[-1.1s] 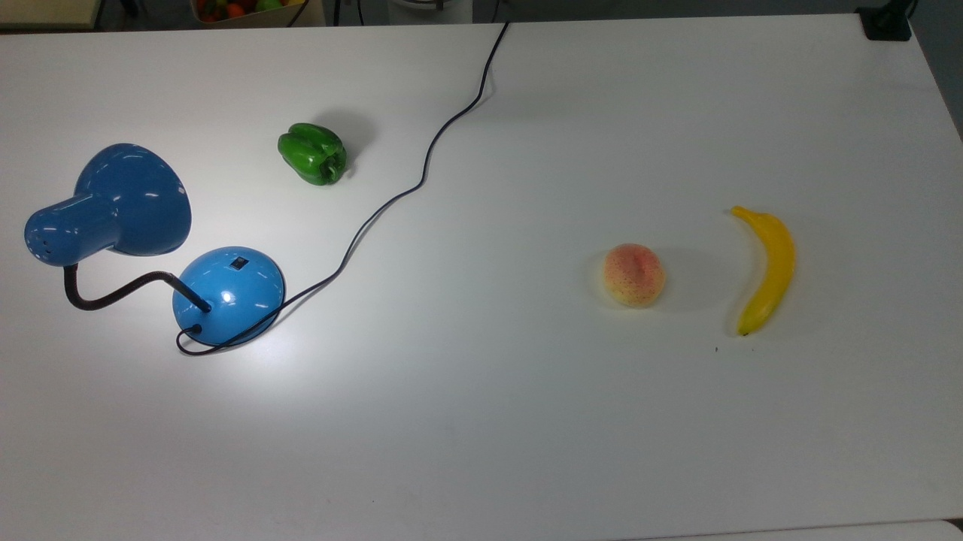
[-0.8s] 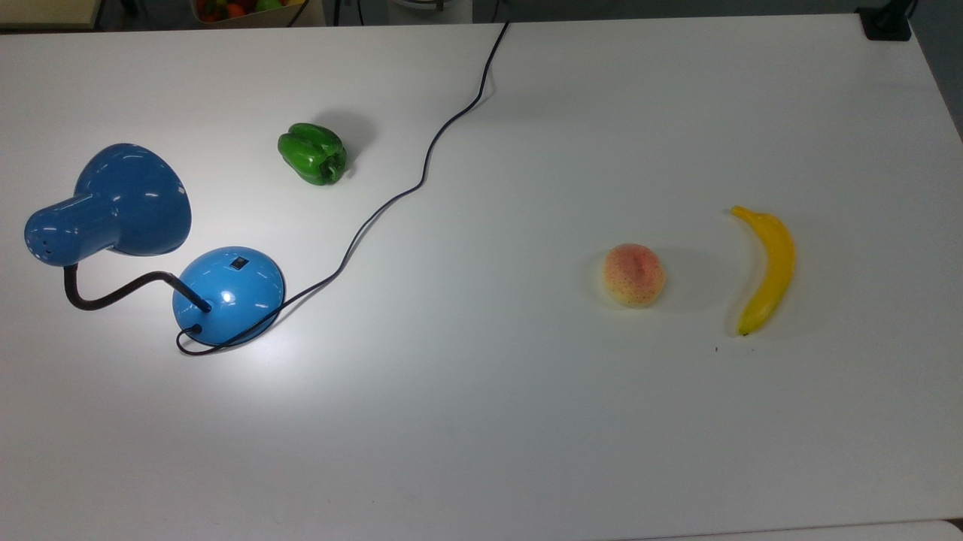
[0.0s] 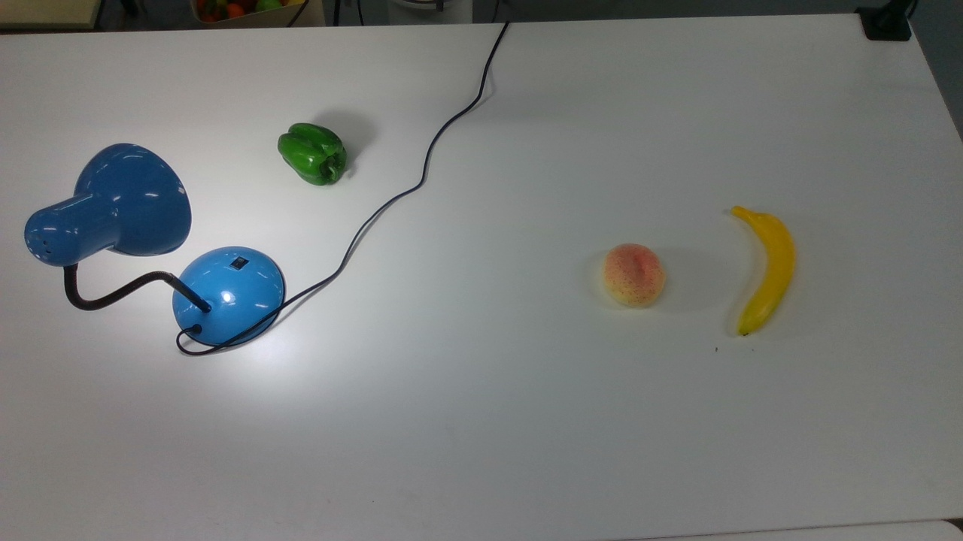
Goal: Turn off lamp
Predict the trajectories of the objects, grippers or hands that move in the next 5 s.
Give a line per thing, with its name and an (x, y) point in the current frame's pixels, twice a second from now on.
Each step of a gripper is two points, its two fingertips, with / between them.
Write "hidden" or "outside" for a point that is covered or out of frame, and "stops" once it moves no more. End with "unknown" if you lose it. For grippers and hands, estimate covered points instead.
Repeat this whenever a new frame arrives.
gripper: outside/(433, 3) (355, 3)/(428, 5) (390, 12)/(395, 12) (391, 17)/(392, 17) (365, 77)/(366, 77) (335, 153)/(336, 153) (301, 204)/(302, 204) (256, 235)/(257, 235) (245, 252)/(246, 252) (246, 261)/(247, 261) (246, 262)/(247, 262)

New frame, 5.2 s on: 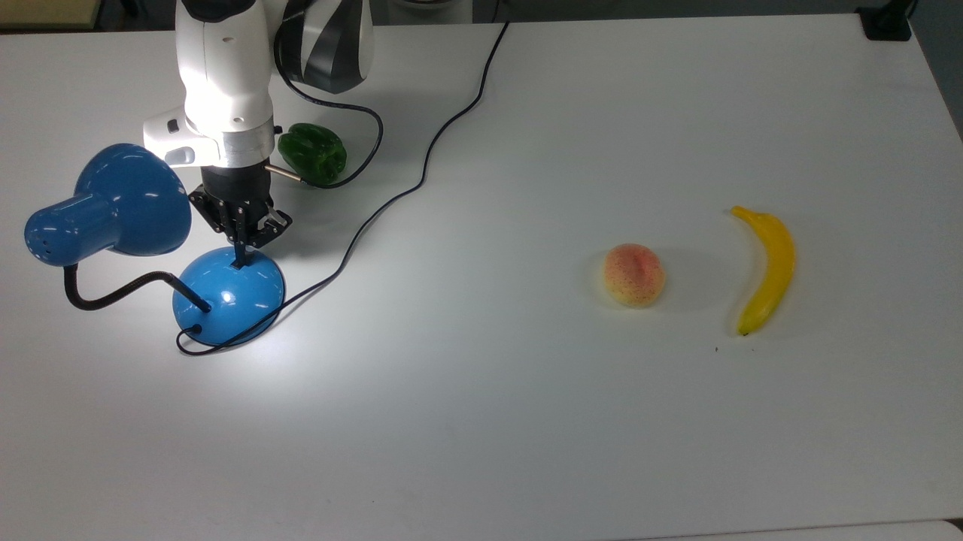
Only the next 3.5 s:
gripper: (246, 261)/(247, 262) (247, 262)/(247, 262) (252, 253)/(253, 253) (292, 218)/(293, 218) (368, 145)/(369, 145) (409, 49)/(409, 49) (386, 27)/(421, 28) outside

